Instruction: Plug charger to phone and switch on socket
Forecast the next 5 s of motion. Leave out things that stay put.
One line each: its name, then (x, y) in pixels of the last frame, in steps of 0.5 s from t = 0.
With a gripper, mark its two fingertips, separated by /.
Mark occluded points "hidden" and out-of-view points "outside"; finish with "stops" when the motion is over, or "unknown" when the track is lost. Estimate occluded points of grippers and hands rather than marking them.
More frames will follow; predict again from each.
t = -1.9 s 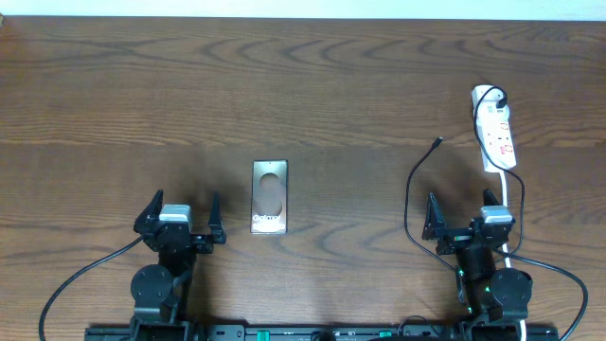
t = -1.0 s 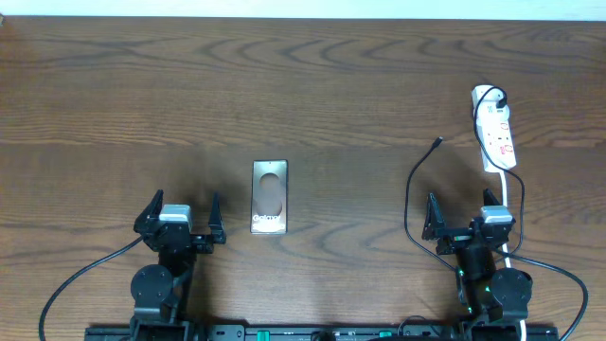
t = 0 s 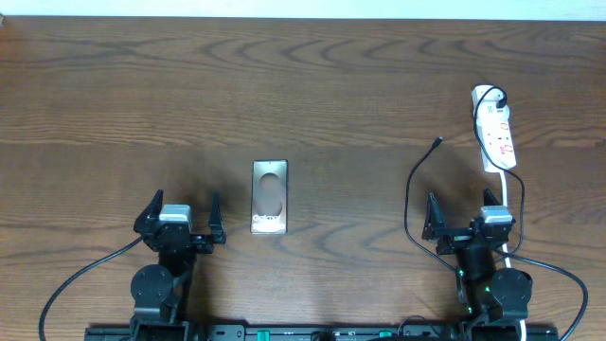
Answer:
robot's left gripper: (164, 192)/(215, 195) (164, 192)/(215, 195) (164, 192)/(215, 195) (164, 192)/(215, 195) (164, 192)/(215, 195) (180, 200)/(227, 202) (180, 179)/(229, 180) (208, 154)/(260, 159) (237, 168)/(283, 177) (243, 184)/(287, 191) (247, 191)/(290, 195)

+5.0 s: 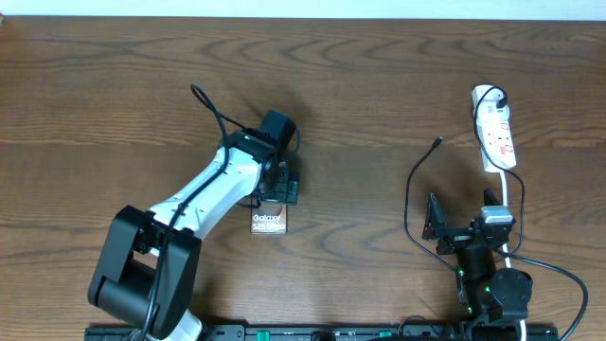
robot's left gripper: (247, 191)/(290, 195) (250, 192)/(292, 196) (252, 191)/(293, 195) (251, 196)/(292, 200) (252, 196)/(293, 199) (252, 196)/(293, 197) (255, 194)/(291, 197) (257, 194)/(289, 197) stops

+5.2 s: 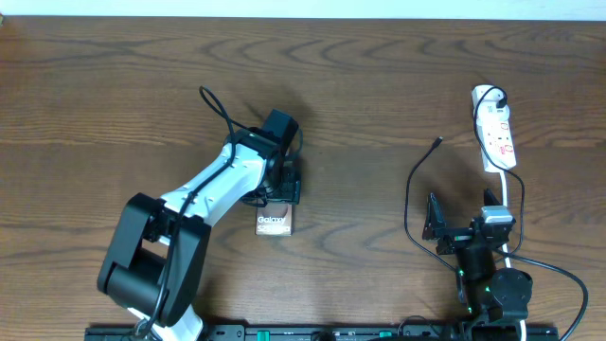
Galaxy phone: (275, 196) (291, 184) (314, 156) (327, 138) stops
robot's left gripper: (262, 195)/(294, 197) (281, 183)/(309, 180) (317, 154)/(328, 146) (324, 143)/(332, 124) (323, 146)/(331, 117) stops
robot's right gripper: (431, 195)/(482, 192) (431, 195)/(482, 192) (431, 195)/(482, 192) (431, 195)/(482, 192) (431, 195)/(482, 192) (432, 195)/(483, 192) (419, 198)/(454, 195) (411, 210)/(444, 208) (444, 207)/(490, 223) (411, 169)/(444, 174) (344, 198)/(384, 174)

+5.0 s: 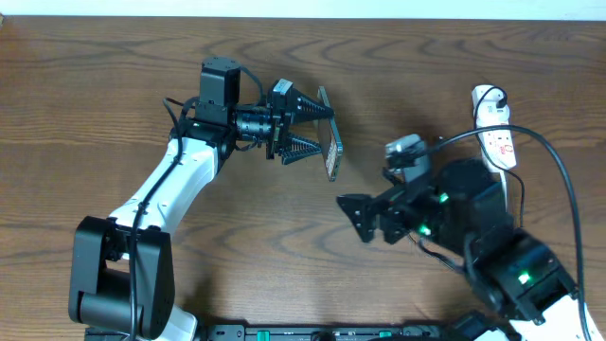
Galaxy phone: (329, 134) (329, 134) (329, 134) (329, 133) (341, 134) (378, 146) (409, 169) (360, 134) (342, 128) (349, 124) (343, 100)
robot's left gripper: (324, 143)/(332, 115) (324, 143)/(332, 115) (324, 143)/(332, 115) (323, 143)/(331, 114) (322, 145)/(332, 108) (306, 93)/(310, 75) (234, 73)/(231, 63) (227, 87)/(229, 110) (215, 112)/(234, 87) (172, 183)/(217, 159) (195, 169)/(236, 149)
robot's right gripper: (341, 197)/(382, 173) (309, 161)/(352, 149) (315, 151)/(337, 146) (329, 148)/(330, 148) (330, 149)/(330, 149) (395, 171)/(395, 171) (400, 183)/(400, 183) (370, 135)/(370, 135) (353, 139)/(353, 139) (383, 130)/(383, 130) (357, 112)/(357, 112)

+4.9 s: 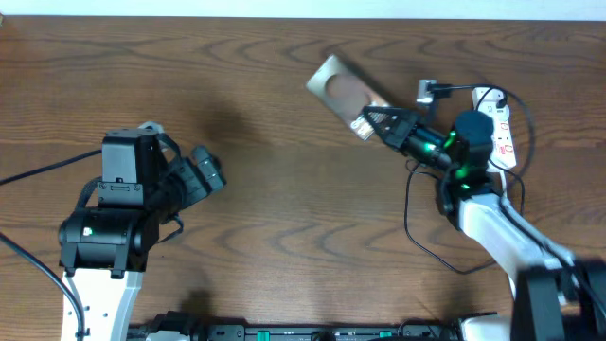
Galaxy phone: (349, 98) (317, 109) (285, 121) (264, 131) (261, 135) (257, 135) (257, 133) (256, 133) (255, 133) (248, 145) (226, 185)
robot's left gripper: (175, 184)/(220, 160) (246, 159)/(268, 136) (266, 147)/(284, 123) (265, 134)/(280, 114) (262, 133)/(271, 109) (264, 141)/(265, 101) (268, 138)/(269, 121) (269, 133)/(270, 126) (268, 130)/(268, 129) (256, 145)/(257, 144) (232, 189)/(233, 187)
robot's right gripper: (363, 111)/(363, 111) (328, 119)/(328, 119) (298, 130)/(298, 130) (288, 141)/(288, 141) (284, 148)/(284, 148) (281, 149)/(281, 149) (283, 145)/(283, 145) (282, 145)/(282, 145) (280, 146)/(278, 151) (273, 162)/(275, 179) (310, 165)/(324, 170)

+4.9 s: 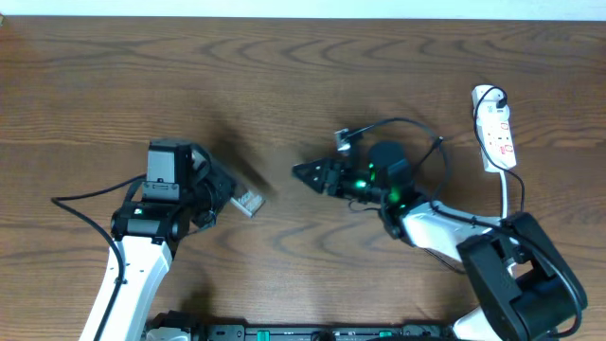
Galaxy phone: (225, 184) (229, 188) (233, 189) (234, 189) (235, 189) (238, 178) (244, 166) (258, 154) (276, 139) (288, 138) (300, 141)
black charger cable: (409, 234) (409, 234) (409, 234) (409, 234) (408, 236) (402, 251) (397, 266) (398, 269) (402, 278) (399, 292) (392, 293)
robot's left gripper: (232, 182)/(233, 181) (238, 191)/(239, 189) (241, 190)/(242, 189) (243, 190)/(243, 189) (243, 189)/(244, 188) (243, 170)/(244, 169) (250, 169)/(251, 168) (265, 159)/(265, 158) (283, 139)/(283, 138) (296, 139)/(296, 138) (310, 145)/(310, 144)
robot's right gripper: (295, 170)/(307, 174) (381, 143)/(402, 150) (417, 143)/(437, 154) (426, 146)/(440, 157) (420, 151)/(420, 151) (384, 185)/(384, 185) (362, 185)/(387, 187) (378, 192)/(378, 192) (373, 196)/(373, 196) (355, 217)/(355, 217) (335, 214)/(335, 214)

